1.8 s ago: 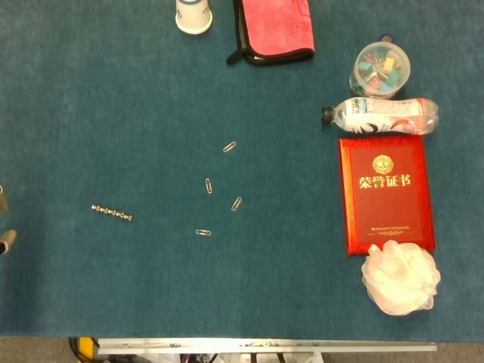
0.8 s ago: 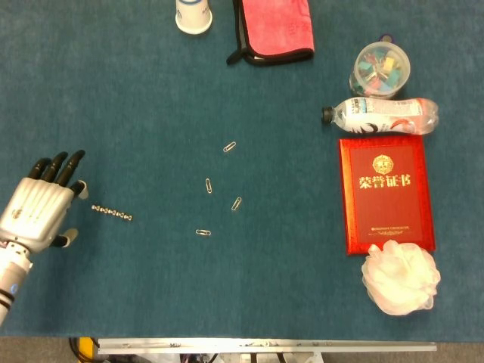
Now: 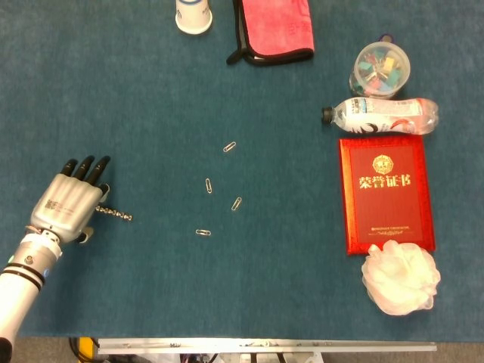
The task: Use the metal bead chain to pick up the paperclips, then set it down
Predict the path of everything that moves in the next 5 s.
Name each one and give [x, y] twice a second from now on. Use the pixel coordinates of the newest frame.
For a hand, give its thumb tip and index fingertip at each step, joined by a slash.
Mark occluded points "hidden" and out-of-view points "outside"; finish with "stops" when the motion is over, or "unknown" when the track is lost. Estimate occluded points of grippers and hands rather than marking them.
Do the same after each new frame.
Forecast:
five-fingered robot hand: [92, 229]/[103, 199] [96, 224]/[106, 196] [100, 218]/[107, 197] [101, 216]/[106, 200] [101, 216]/[105, 203] [102, 216]/[104, 206] [102, 216]/[104, 208] [101, 218]/[104, 209] [103, 218]/[104, 209] [105, 217]/[106, 209] [105, 215]/[107, 207]

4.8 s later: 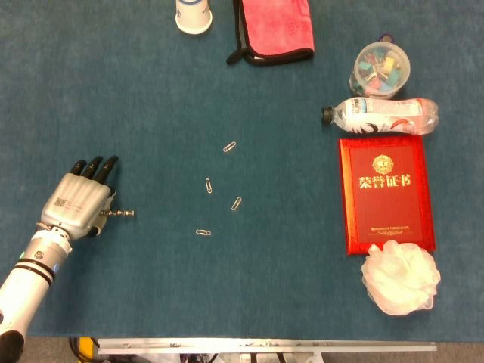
metal bead chain: [114, 213] [116, 212] [119, 210] [119, 211] [127, 212] [147, 220] [168, 217] [179, 211] [182, 215] [183, 220] [183, 220]
silver paperclip: [203, 232] [203, 232] [203, 232] [203, 232] [203, 232] [203, 232] [203, 232] [203, 232] [203, 232] [200, 231] [195, 225]
five-fingered robot hand: [105, 216]/[107, 207] [106, 215]/[108, 206] [108, 213]/[111, 204] [108, 213]/[111, 204] [116, 214]/[120, 206] [136, 220]/[141, 212] [158, 217]/[163, 209] [170, 212]/[174, 204] [173, 216]/[178, 208] [174, 220]/[178, 213] [174, 220]/[179, 212]

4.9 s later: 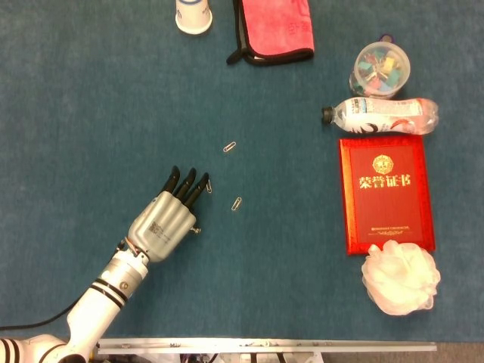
metal bead chain: [182, 225] [187, 206] [188, 190] [185, 181] [189, 173] [192, 161] [200, 150] [206, 144] [213, 144] [221, 153] [231, 184]
silver paperclip: [194, 230] [199, 211] [200, 195] [197, 185] [201, 178] [204, 166] [212, 155] [218, 149] [225, 150] [233, 159] [243, 191]
silver paperclip: [209, 186] [209, 186] [209, 186] [209, 186] [208, 180] [210, 167] [218, 157] [223, 151] [230, 151] [238, 161] [247, 194]
silver paperclip: [229, 147] [229, 147] [229, 147] [229, 147] [229, 147] [229, 147] [229, 147] [230, 147] [236, 149] [239, 160] [249, 192]
five-fingered robot hand: [173, 225]/[178, 217] [177, 207]/[182, 199] [178, 191]/[183, 184] [176, 182]/[180, 174] [180, 174]/[184, 167] [183, 161]/[187, 154] [192, 151]/[195, 143] [198, 144]/[201, 137] [204, 144]/[208, 136] [212, 153]/[216, 145] [222, 183]/[227, 176]

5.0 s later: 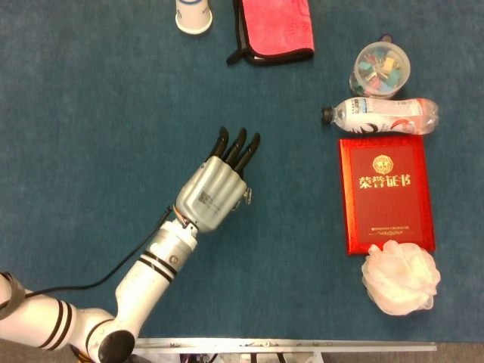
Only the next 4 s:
metal bead chain: [231, 186] [232, 192] [231, 196] [226, 198] [225, 196] [210, 178] [158, 163] [129, 162] [124, 165]
silver paperclip: [244, 193] [244, 199] [243, 203] [237, 205] [237, 202] [223, 184] [171, 166] [143, 165] [138, 169]
silver paperclip: [248, 196] [249, 202] [248, 206] [243, 209] [243, 206] [228, 191] [177, 171] [148, 169] [143, 174]
silver paperclip: [250, 194] [250, 200] [248, 204] [244, 202] [243, 200] [229, 184] [176, 164] [149, 163] [146, 168]
silver paperclip: [237, 203] [237, 203] [237, 203] [237, 203] [237, 199] [224, 181] [171, 163] [144, 162] [140, 166]
five-fingered robot hand: [222, 185]/[228, 178] [223, 191]/[229, 185] [222, 196]/[228, 189] [217, 197]/[222, 191] [216, 195]/[221, 188] [201, 178]/[206, 170] [149, 164]/[153, 156] [108, 160]/[117, 131] [48, 188]/[65, 146]

